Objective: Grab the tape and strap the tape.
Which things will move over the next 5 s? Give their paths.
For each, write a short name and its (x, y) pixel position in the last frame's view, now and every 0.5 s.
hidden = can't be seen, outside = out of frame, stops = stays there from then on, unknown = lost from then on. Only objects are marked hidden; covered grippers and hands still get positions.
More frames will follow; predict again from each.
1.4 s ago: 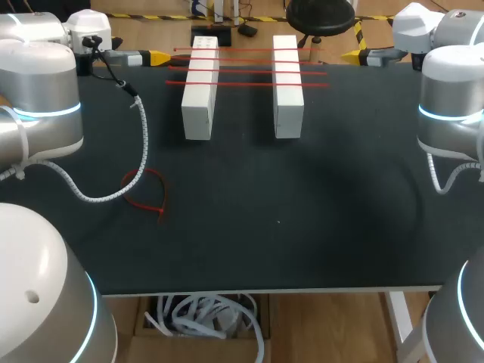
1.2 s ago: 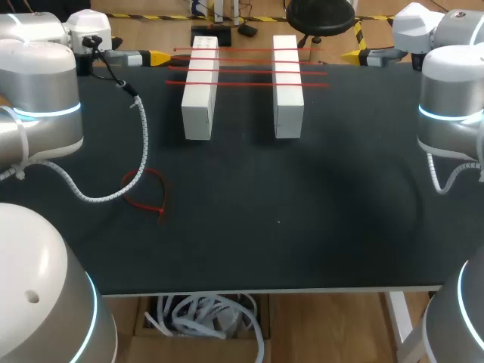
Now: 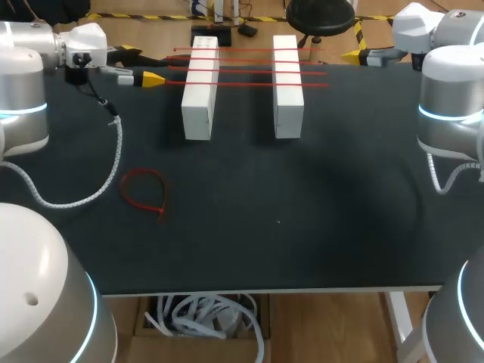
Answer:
robot's left gripper: (150, 64) (152, 66) (155, 73) (161, 76) (164, 81) stops

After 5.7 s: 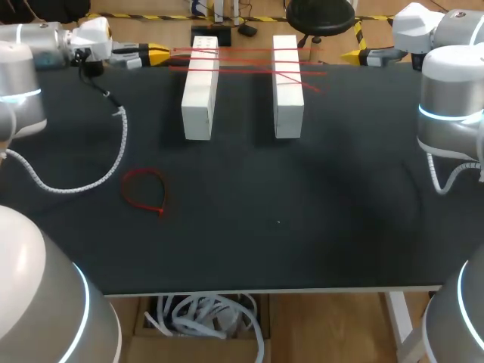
red zip tie: (248, 62) (253, 43) (262, 22) (268, 21) (272, 24) (276, 21) (289, 7) (291, 6) stops
robot's left gripper: (164, 53) (167, 29) (177, 14) (187, 10) (187, 8) (193, 8) (206, 1) outside stops
robot's right gripper: (367, 40) (367, 40) (367, 40) (367, 40) (367, 40) (367, 40) (367, 40) (367, 40) (367, 40) (367, 40) (354, 47)

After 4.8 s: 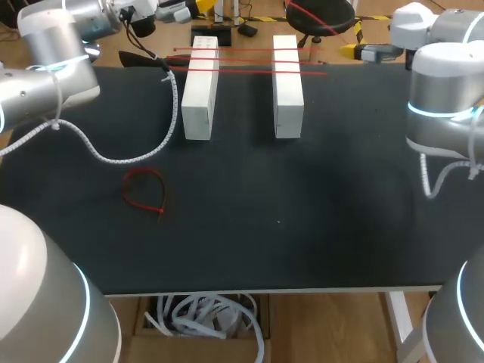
robot's right gripper: (365, 41) (348, 46) (352, 44) (348, 51) (346, 50) (347, 49) (353, 37) (368, 37) (355, 33) (364, 38) (366, 28)

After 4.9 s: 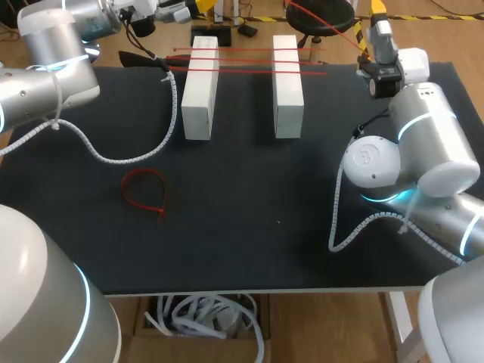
red zip tie: (293, 3) (293, 3) (295, 1) (297, 1) (298, 1) (299, 1) (298, 11) (299, 8) (298, 17) (296, 32) (292, 40)

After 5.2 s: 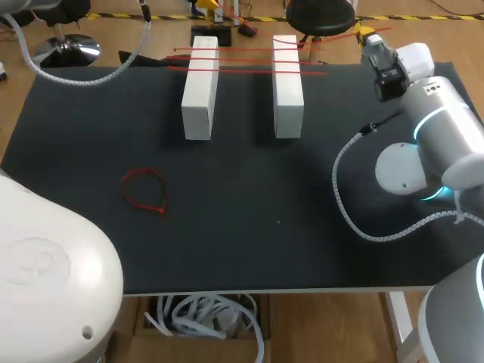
red zip tie: (290, 43) (288, 47) (286, 51) (286, 56) (286, 58) (287, 58) (287, 63) (290, 67) (293, 69) (296, 69) (299, 68)
robot's left gripper: (214, 0) outside (216, 9) (224, 9) (227, 9) (228, 8) (238, 10) (248, 11) (254, 15) stops

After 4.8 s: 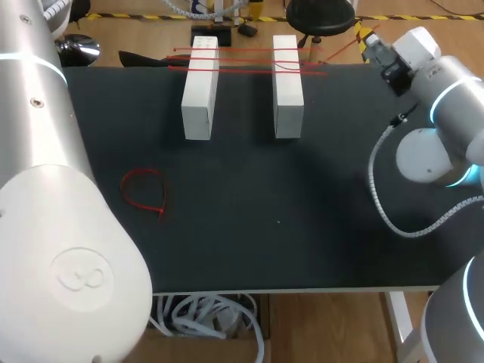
red zip tie: (297, 69) (303, 67) (308, 64) (312, 63) (312, 58) (311, 58) (310, 51) (305, 51) (300, 52) (296, 54) (290, 54)
robot's right gripper: (365, 36) (367, 36) (370, 36) (373, 31) (376, 29) (374, 32) (377, 20) (364, 13) (348, 8) (331, 4) (319, 8)

